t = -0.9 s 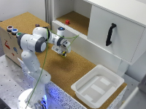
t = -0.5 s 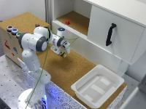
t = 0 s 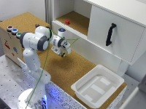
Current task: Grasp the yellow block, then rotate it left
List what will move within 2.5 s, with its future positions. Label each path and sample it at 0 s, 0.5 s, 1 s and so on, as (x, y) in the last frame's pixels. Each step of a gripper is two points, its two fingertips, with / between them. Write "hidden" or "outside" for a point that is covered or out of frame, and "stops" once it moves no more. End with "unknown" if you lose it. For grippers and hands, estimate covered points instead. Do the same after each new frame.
gripper: (65, 53)/(62, 51) (64, 51)/(62, 49) (63, 49)/(61, 49) (64, 50)/(62, 51) (64, 51)/(62, 52) (65, 49)/(60, 51)

